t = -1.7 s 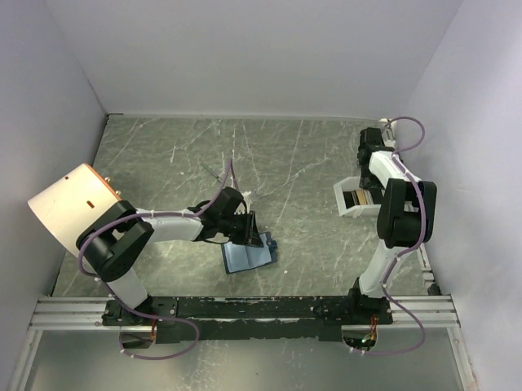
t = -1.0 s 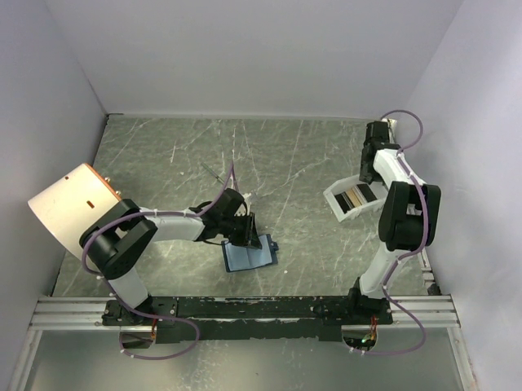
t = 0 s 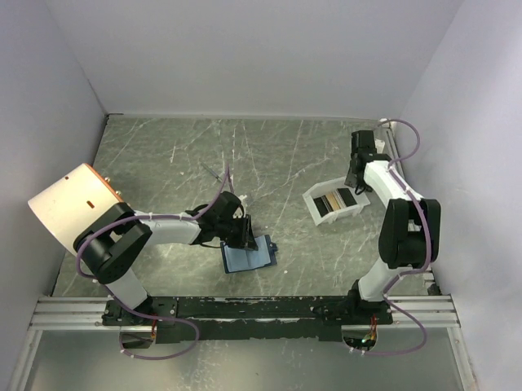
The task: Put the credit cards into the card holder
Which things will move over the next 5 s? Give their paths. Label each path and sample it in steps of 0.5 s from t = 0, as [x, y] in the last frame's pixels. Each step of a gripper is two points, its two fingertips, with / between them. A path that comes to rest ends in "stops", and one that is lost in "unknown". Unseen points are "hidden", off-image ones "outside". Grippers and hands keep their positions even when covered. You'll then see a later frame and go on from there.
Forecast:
white card tray: [335, 200] [333, 200] [330, 199] [329, 199] [329, 199] [331, 199] [332, 199] [334, 199] [336, 198] [335, 196] [322, 192]
robot's right gripper: [353, 187]/[363, 190] [342, 192]/[359, 196] [314, 192]/[337, 192] [318, 201]/[340, 198] [325, 199]/[346, 195] [334, 196]/[354, 193] [337, 196]/[355, 193] [340, 196]/[362, 192] [343, 196]/[369, 193] [344, 197]/[368, 197] [336, 190]/[350, 191]

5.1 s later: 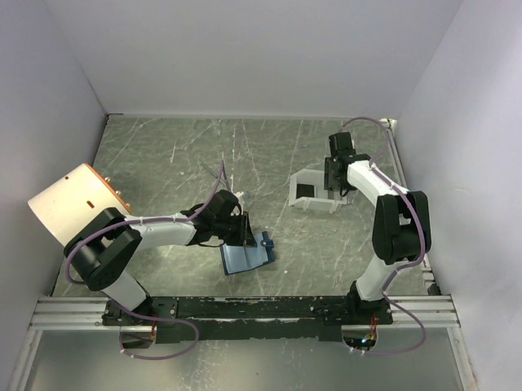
robot's right gripper: [331, 189]/[345, 189] [320, 194]/[344, 192] [324, 188]/[349, 185] [321, 185]/[336, 182] [323, 191]/[332, 189] [301, 190]/[327, 187] [305, 191]/[329, 186] [313, 190]/[332, 185] [321, 187]/[340, 182] [323, 187]/[348, 181] [328, 193]/[351, 189]

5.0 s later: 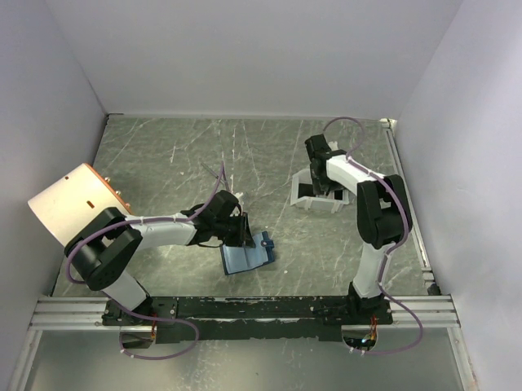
white card tray: [320, 191] [301, 190] [295, 190] stops
robot's right gripper: [328, 193]/[350, 189] [314, 184]/[326, 183] [304, 187]/[321, 184] [305, 193]/[325, 189] [304, 193]/[327, 188] [306, 191]/[331, 185] [307, 188]/[331, 183] [304, 188]/[330, 182] [303, 183]/[326, 177] [302, 184]/[320, 178] [303, 183]/[318, 177]

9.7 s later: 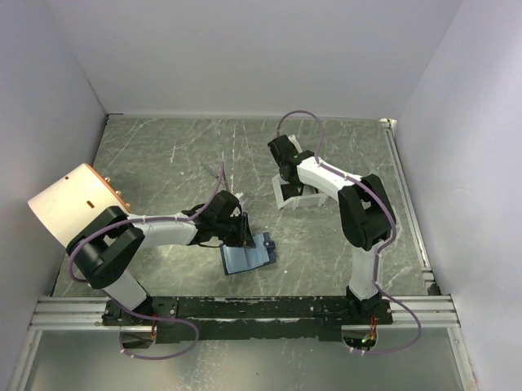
robot's left gripper: [252, 246]/[255, 246] [252, 246]/[255, 246] [254, 245]/[257, 245] [254, 247]/[257, 246] [254, 247]/[257, 247] [255, 248]/[258, 248] [256, 248]/[259, 247] [257, 248]/[260, 247] [258, 246]/[261, 245] [256, 241]/[259, 241] [243, 241]/[246, 240]
robot's right gripper: [311, 180]/[313, 179] [309, 179]/[310, 178] [309, 176]/[310, 176] [308, 178]/[309, 177] [314, 176]/[316, 176] [313, 176]/[314, 176] [312, 176]/[314, 176] [312, 177]/[313, 176] [309, 168]/[311, 168] [300, 170]/[301, 170] [278, 200]/[279, 200]

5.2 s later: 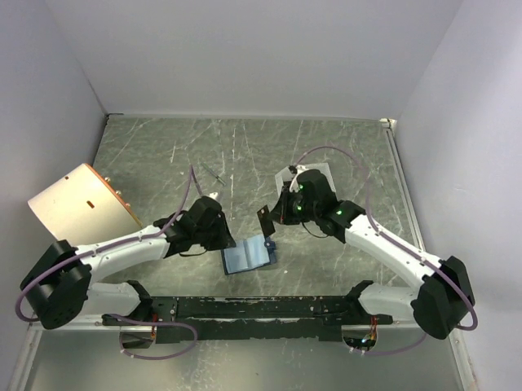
black credit card: [266, 221] [254, 244] [253, 250] stops
robot's left gripper: [233, 245]/[235, 244] [225, 258]/[225, 258] stops
robot's right gripper: [269, 216]/[269, 216] [256, 239]/[257, 239] [255, 245]/[256, 244] stops

